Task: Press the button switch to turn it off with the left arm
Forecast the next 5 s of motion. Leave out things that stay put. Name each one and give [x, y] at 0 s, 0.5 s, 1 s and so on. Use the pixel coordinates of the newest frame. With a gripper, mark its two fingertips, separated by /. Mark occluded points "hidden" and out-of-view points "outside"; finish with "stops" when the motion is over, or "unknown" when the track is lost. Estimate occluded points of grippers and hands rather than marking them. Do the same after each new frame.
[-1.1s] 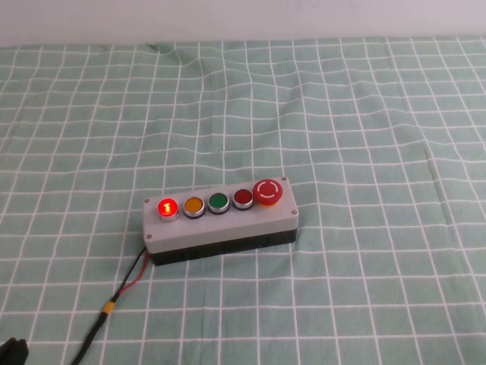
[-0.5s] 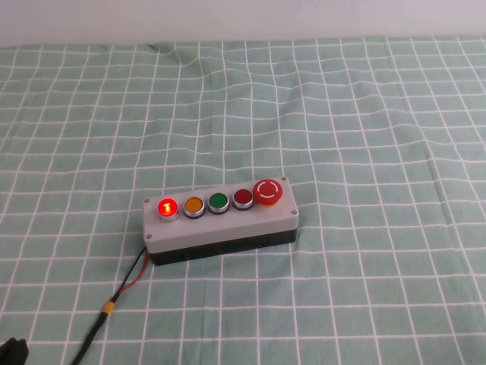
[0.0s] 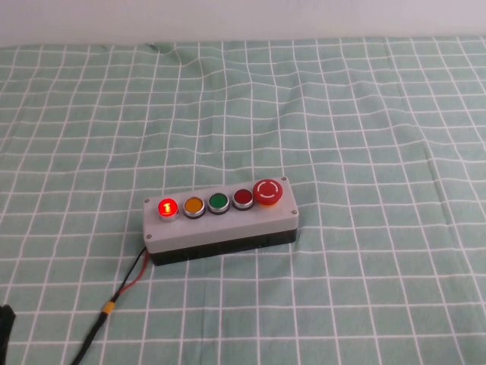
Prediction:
robot's left gripper: [9, 317]/[9, 317] outside outside outside outside outside outside [92, 173]/[93, 173] [151, 196]/[151, 196] [163, 206]/[163, 206] [165, 206]/[165, 206]

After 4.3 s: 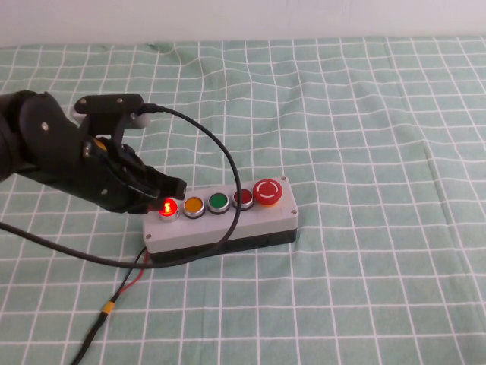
robot's left gripper: [161, 203]/[161, 203] [164, 204]/[164, 204] [165, 205]/[165, 205] [137, 137]/[137, 137] [10, 160]/[10, 160] outside outside outside outside [39, 320]/[39, 320] [24, 323]/[24, 323]

